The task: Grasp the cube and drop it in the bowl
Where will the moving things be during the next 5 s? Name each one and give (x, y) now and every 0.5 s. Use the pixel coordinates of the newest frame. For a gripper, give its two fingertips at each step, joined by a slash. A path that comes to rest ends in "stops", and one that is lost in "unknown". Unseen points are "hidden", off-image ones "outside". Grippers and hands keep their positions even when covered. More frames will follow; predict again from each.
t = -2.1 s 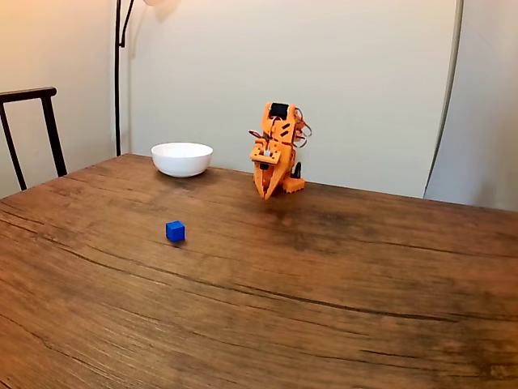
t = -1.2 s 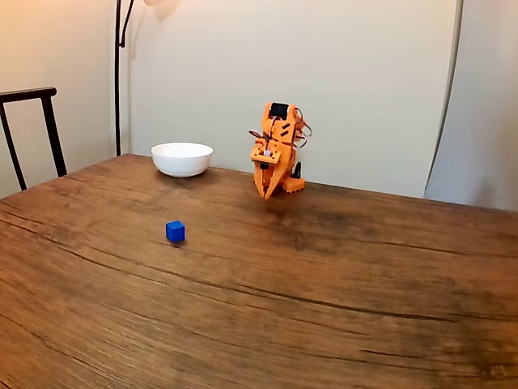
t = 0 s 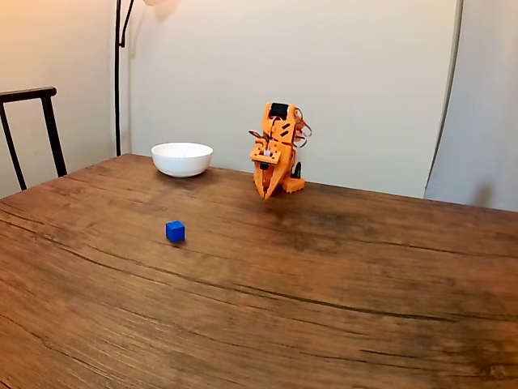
gripper: (263, 193)/(263, 193) (263, 193)/(263, 193) (263, 193)/(263, 193) (263, 192)/(263, 192) (247, 141)/(247, 141) (230, 86)/(230, 86) (188, 94)/(188, 94) (175, 140)/(173, 139) (183, 169)/(152, 162) (193, 214)/(146, 199) (198, 222)/(149, 207)

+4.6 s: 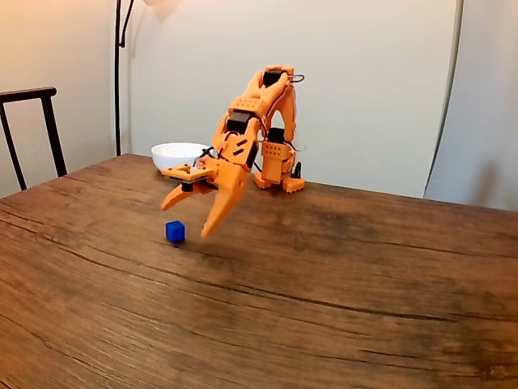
blue cube: (176, 231) (176, 231) (176, 231) (176, 232) (177, 232) (179, 234) (179, 234) (184, 236) (190, 238) (194, 211) (193, 160)
gripper: (197, 219)/(149, 204) (198, 223)/(149, 207) (186, 233)/(140, 216) (190, 240)/(150, 225) (189, 243)/(157, 231) (188, 247)/(161, 236) (190, 248)/(163, 238) (191, 249)/(177, 244) (191, 248)/(180, 244) (188, 213)/(179, 209) (184, 152)/(178, 151)

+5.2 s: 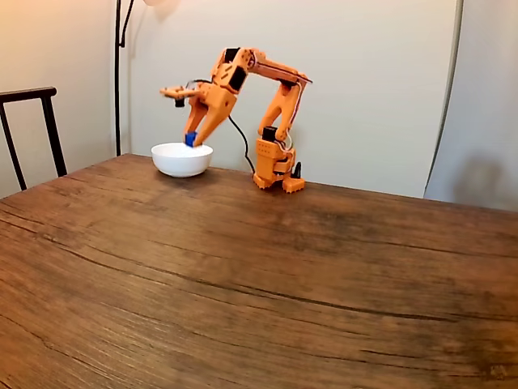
blue cube: (192, 139) (194, 125) (197, 115) (196, 125) (192, 153) hidden hidden hidden hidden hidden hidden
gripper: (181, 137)/(177, 137) (177, 108)/(179, 110) (179, 107)/(184, 110) (179, 118)/(184, 120) (176, 125)/(187, 129) (177, 126)/(191, 131) (178, 114)/(179, 116) (207, 119)/(207, 119) (235, 116)/(235, 116) (250, 144)/(250, 144) (260, 145)/(259, 145)

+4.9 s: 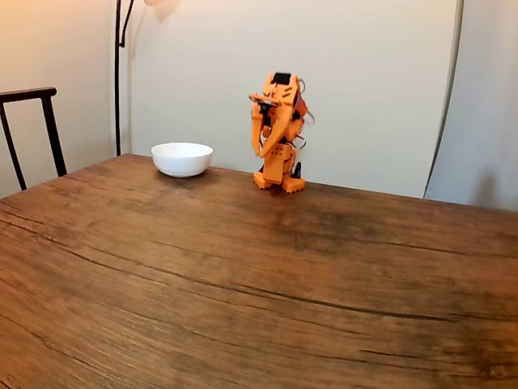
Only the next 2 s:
gripper: (259, 142)/(259, 142) (264, 171)/(264, 171) (264, 190)/(264, 190) stops

